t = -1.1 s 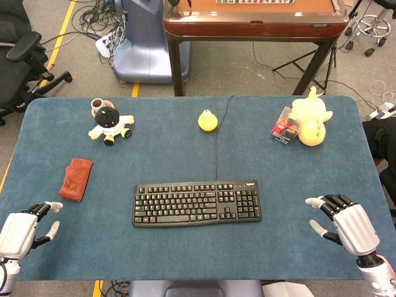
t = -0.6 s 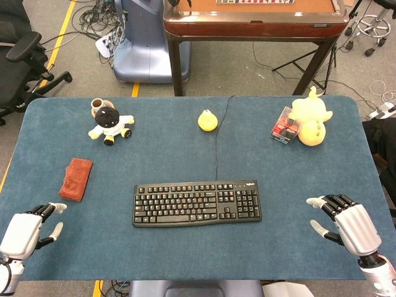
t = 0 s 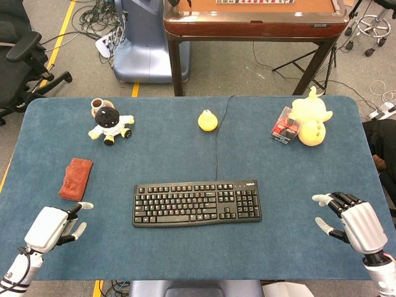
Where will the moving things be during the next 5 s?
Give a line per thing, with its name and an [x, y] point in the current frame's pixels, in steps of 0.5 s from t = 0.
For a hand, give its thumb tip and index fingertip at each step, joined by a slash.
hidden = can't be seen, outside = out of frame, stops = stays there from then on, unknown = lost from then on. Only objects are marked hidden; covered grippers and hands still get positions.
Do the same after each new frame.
left robot hand: [85, 224]/[92, 206] [101, 222]/[115, 203] [108, 224]/[123, 205] [113, 225]/[127, 208] [119, 222]/[132, 205] [123, 218]/[136, 202] [123, 217]/[136, 202] [124, 217]/[137, 202] [123, 218]/[136, 202] [116, 218]/[129, 201] [92, 215]/[104, 203]
right robot hand: [317, 219]/[313, 198] [316, 219]/[312, 198] [312, 218]/[308, 197] [309, 219]/[304, 198] stops

